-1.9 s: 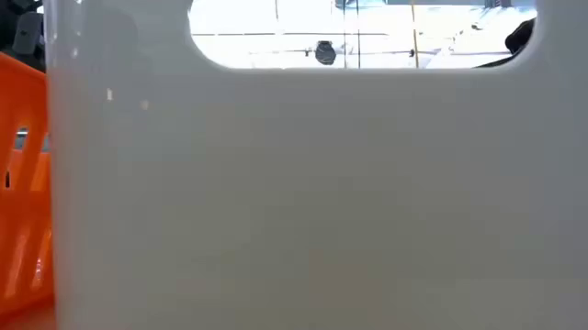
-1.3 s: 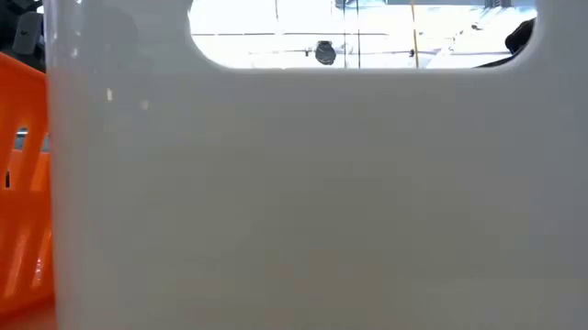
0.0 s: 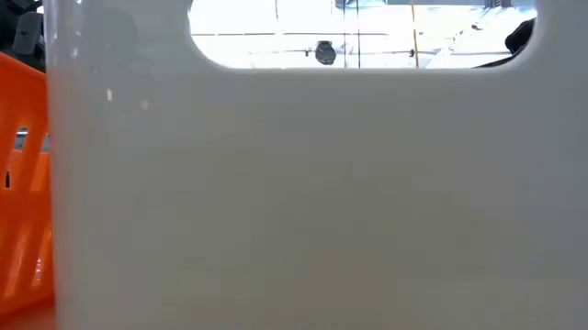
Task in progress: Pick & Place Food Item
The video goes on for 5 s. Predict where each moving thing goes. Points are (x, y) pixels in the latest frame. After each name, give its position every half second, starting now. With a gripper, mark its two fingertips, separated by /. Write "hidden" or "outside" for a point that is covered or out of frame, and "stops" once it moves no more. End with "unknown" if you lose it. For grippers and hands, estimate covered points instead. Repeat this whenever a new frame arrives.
right gripper: outside outside outside outside outside outside (466, 29)/(454, 49) (449, 60)/(438, 75) (432, 90)/(422, 102) (418, 117)/(410, 126) (421, 131)/(415, 136)

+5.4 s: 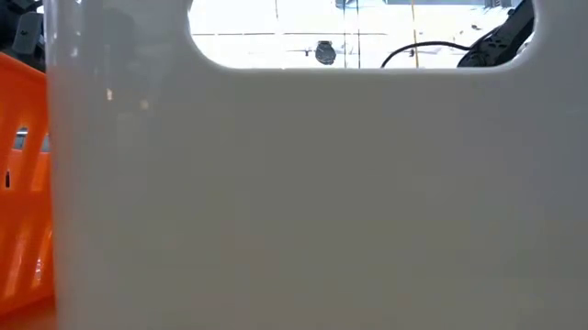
red popcorn bag: hidden hidden (404, 103) (393, 60) (367, 44) (348, 76) (344, 98) (344, 96) (341, 75) (334, 69) (329, 66)
left gripper: outside outside outside outside outside (174, 72)/(166, 81) (273, 75)/(262, 88) (332, 73)/(321, 90) (343, 81)/(335, 90) (334, 87)/(328, 92) (326, 86)/(320, 90)
right gripper: (423, 142)/(419, 145) (417, 115)/(414, 118) (409, 66)/(411, 69) outside outside (347, 31)/(350, 34) (341, 53)/(344, 56) (339, 52)/(342, 54) (337, 26)/(340, 30) outside outside

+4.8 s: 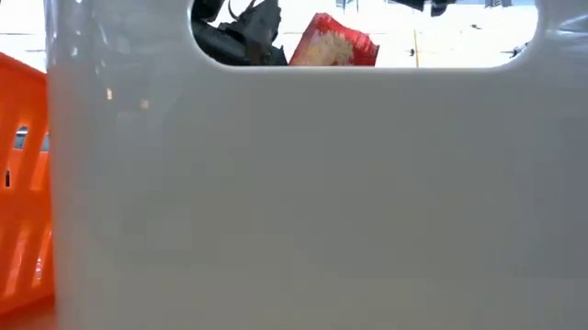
red popcorn bag: (329, 72) (329, 56) (329, 39) (328, 39) (329, 35) (320, 33) (345, 20) (371, 8) (376, 7) (352, 24) (349, 79)
white plastic bin: (320, 174) (320, 174) (320, 174) (320, 174) (320, 174) (320, 174) (320, 174) (320, 174) (323, 174) (331, 173) (333, 172)
left gripper: (325, 90)/(320, 93) (326, 81)/(321, 84) (328, 72)/(323, 75) (322, 73)/(318, 76) (323, 72)/(319, 74) (296, 73)/(283, 70) (268, 60)/(259, 64) (241, 47)/(236, 58) (224, 39)/(221, 54) outside outside
right gripper: outside outside outside outside (344, 7)/(350, 3) (342, 1)/(347, 0) outside outside outside outside (331, 3)/(337, 4)

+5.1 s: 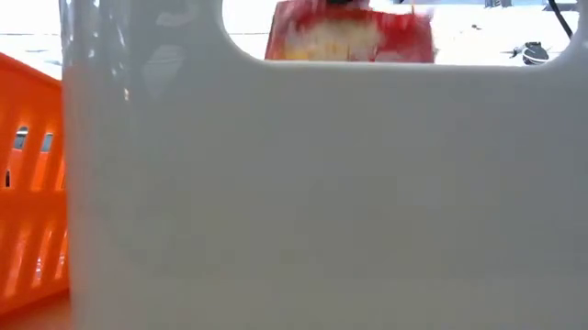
red popcorn bag: (349, 92) (337, 87) hidden hidden hidden hidden hidden hidden hidden hidden hidden
white plastic bin: (333, 172) (330, 170) (323, 167) (315, 164) stops

